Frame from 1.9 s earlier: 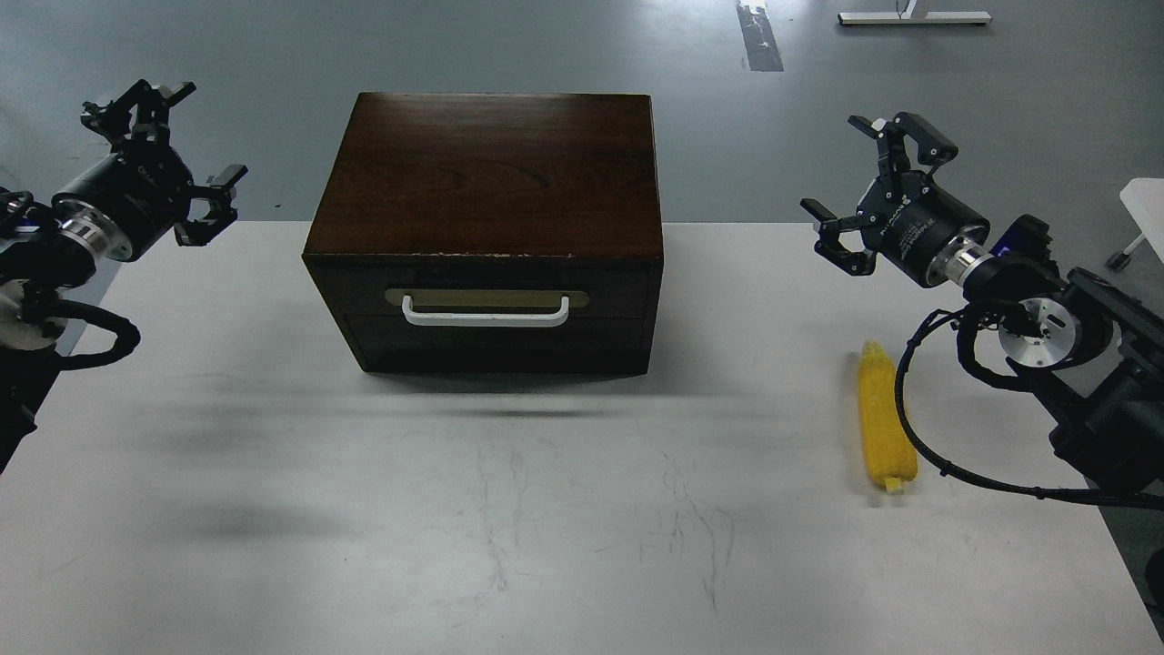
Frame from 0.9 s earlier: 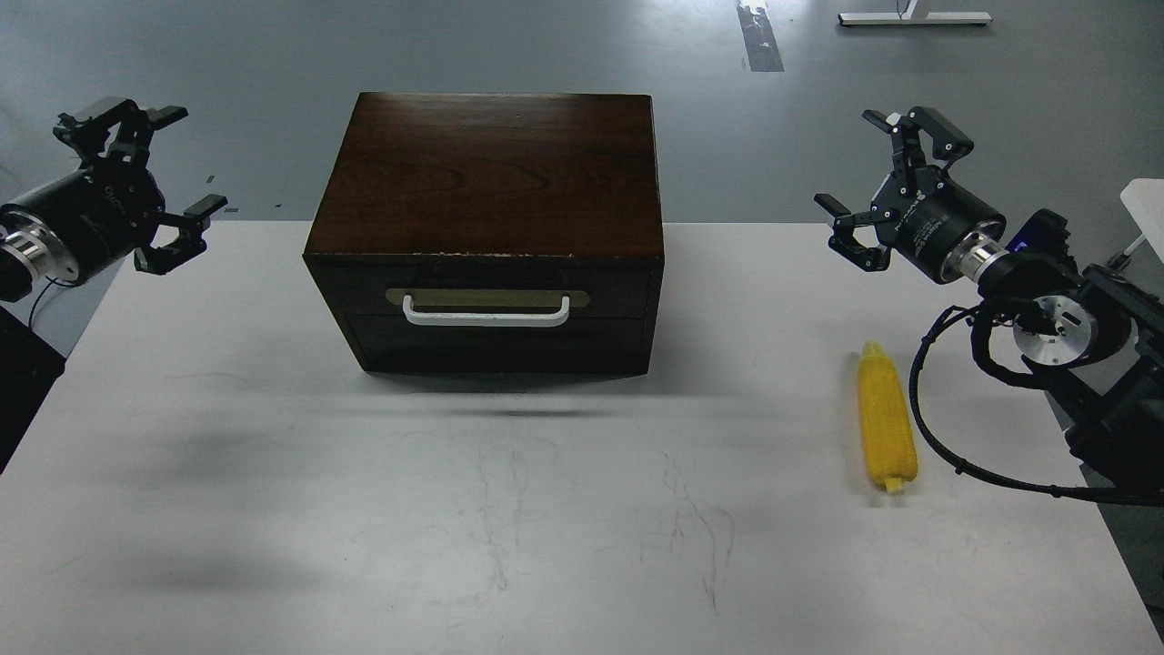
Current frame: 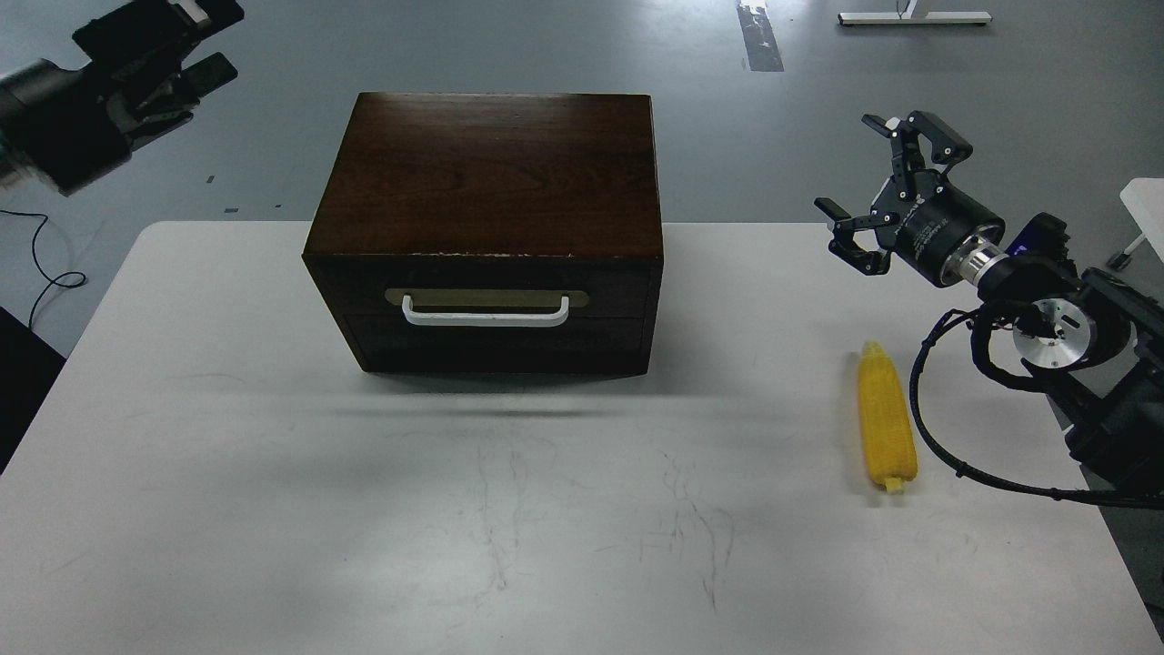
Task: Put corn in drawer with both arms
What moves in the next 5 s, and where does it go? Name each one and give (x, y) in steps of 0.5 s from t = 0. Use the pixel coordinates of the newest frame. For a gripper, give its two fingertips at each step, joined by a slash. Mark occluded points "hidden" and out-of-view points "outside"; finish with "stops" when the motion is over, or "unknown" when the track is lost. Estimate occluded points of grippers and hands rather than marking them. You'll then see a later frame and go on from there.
robot's left gripper: outside/(215, 54) (428, 142)/(376, 91) (502, 284)/(473, 188) (503, 365)/(483, 280) (534, 347)/(518, 275) (533, 334)/(524, 292) (524, 332)/(513, 290) (522, 339)/(512, 297) (514, 344)/(503, 301) stops
robot's right gripper: (870, 120)/(823, 196) (870, 125)/(824, 200) (870, 129)/(825, 204) (870, 128)/(825, 203) (868, 136)/(823, 210) (871, 138)/(826, 212) (873, 144)/(828, 217) stops

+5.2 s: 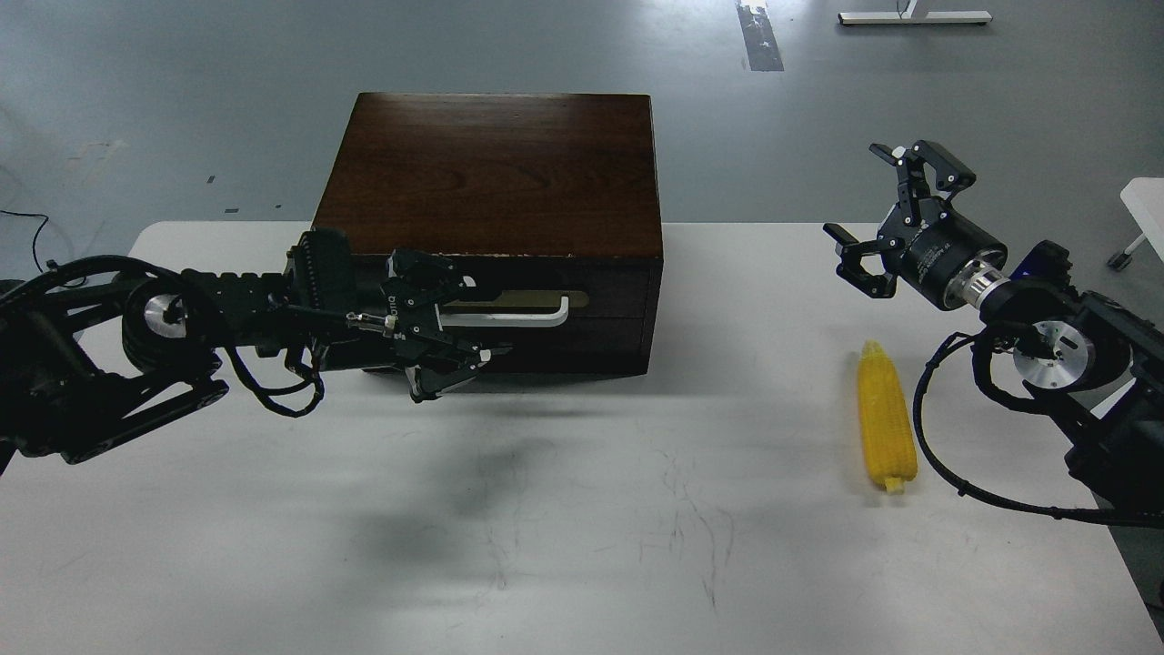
wooden drawer with white handle: (486, 291) (486, 291) (486, 292) (486, 293) (486, 297) (487, 303) (487, 311) (486, 322) (484, 333) stops
robot's left gripper: (512, 348)/(500, 300) (512, 365)/(502, 315) (508, 358)/(501, 307) (499, 374)/(493, 321) (508, 387)/(504, 332) (521, 401)/(518, 344) (520, 421)/(519, 361) (519, 439)/(519, 376) (508, 453)/(508, 388) (515, 469)/(517, 402) (508, 469)/(509, 403)

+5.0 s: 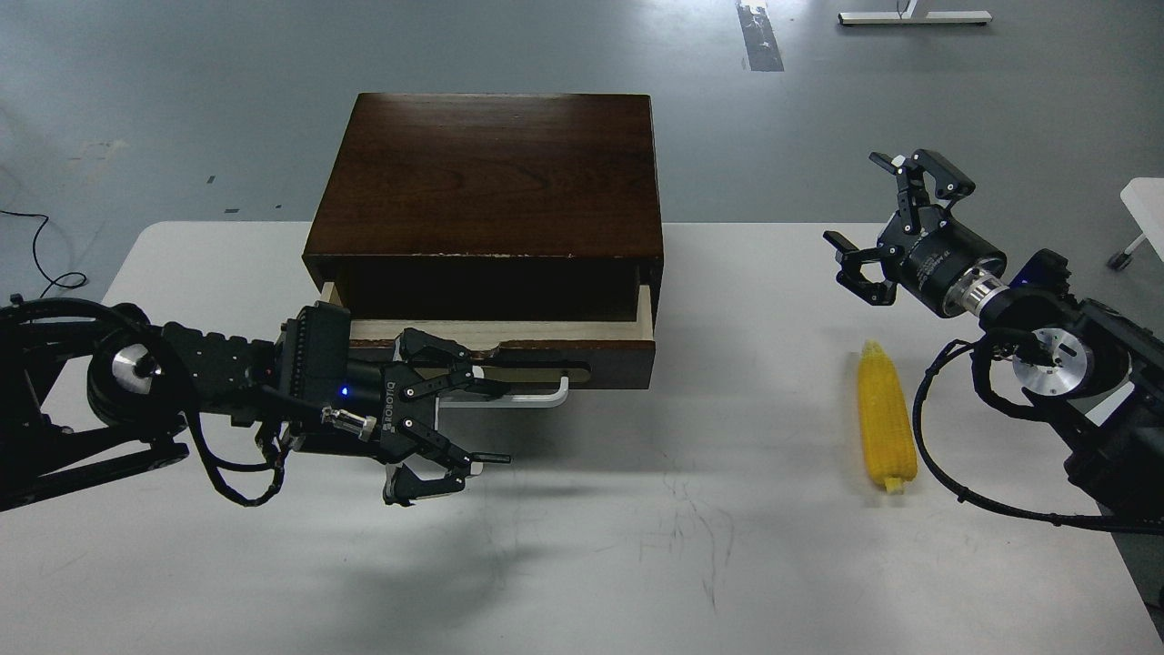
wooden drawer with white handle: (484, 338) (482, 340) (478, 342) (478, 346) (476, 350) (473, 357) (473, 360) (473, 358) stops
robot's left gripper: (508, 469)/(508, 403) (504, 470)/(504, 405) (502, 481)/(502, 415) (501, 494)/(502, 428) (505, 503)/(506, 436) (494, 511)/(496, 443) (493, 523)/(494, 454) (485, 537)/(487, 441) (495, 501)/(495, 405) (497, 476)/(496, 373) (476, 210)/(433, 115)

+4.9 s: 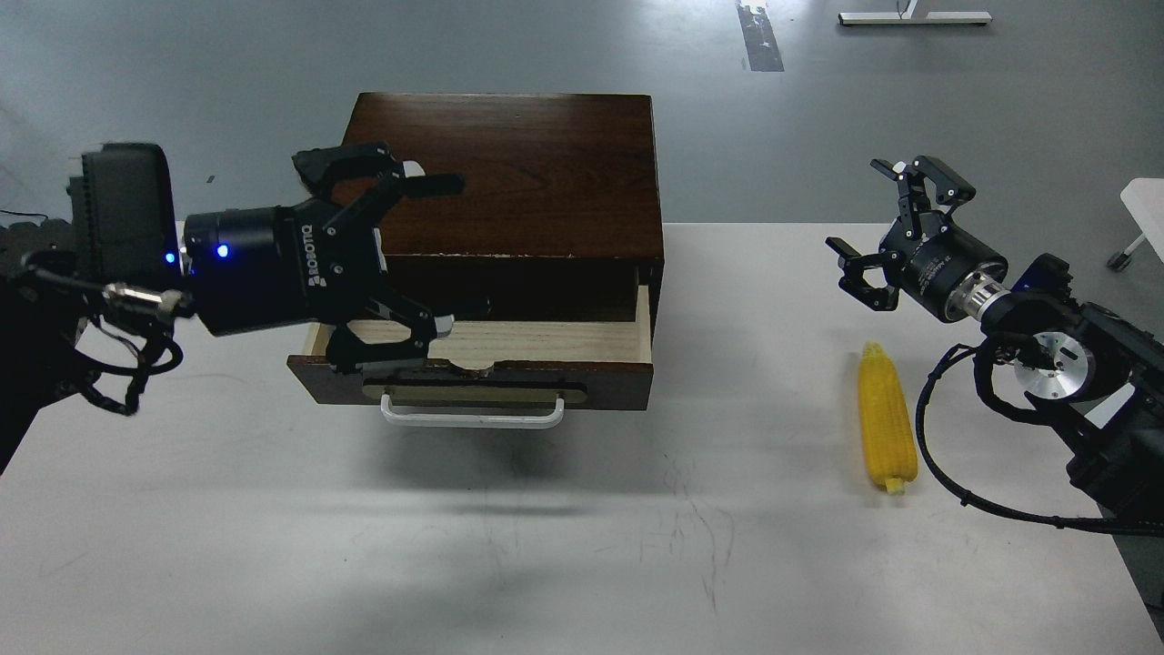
yellow corn cob: (886, 418) (886, 418) (886, 418) (886, 418) (886, 418) (883, 414) (871, 389) (803, 136) (586, 176) (532, 286) (535, 293)
robot's left gripper: (486, 269)/(453, 160) outside (180, 92)/(214, 167) (172, 102)/(208, 176) (170, 110)/(204, 183) (164, 111)/(201, 183) (174, 113)/(211, 185) (165, 109)/(202, 181) (162, 104)/(199, 178) (135, 98)/(175, 172) (135, 97)/(176, 170)
robot's right gripper: (878, 165)/(834, 236) (900, 138)/(860, 215) (898, 201)/(938, 240) (914, 325)/(978, 324) (888, 376)/(947, 385) (843, 397)/(894, 404) (855, 402)/(866, 403) (801, 149)/(809, 141) (563, 260)/(564, 246) (562, 294)/(563, 277) (552, 313)/(553, 296)

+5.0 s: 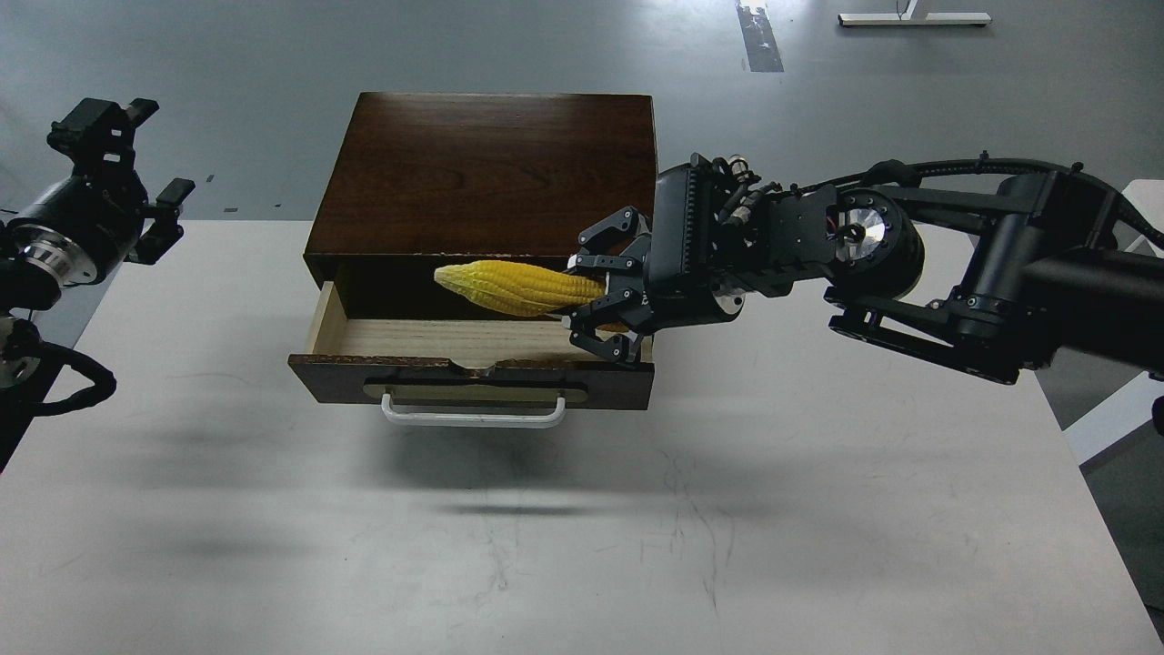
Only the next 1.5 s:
yellow corn cob: (535, 293) (528, 290) (537, 322) (540, 324)
robot's right gripper: (551, 312)/(553, 295) (549, 338)/(560, 263) (553, 328)/(565, 253) (480, 251)/(506, 167)

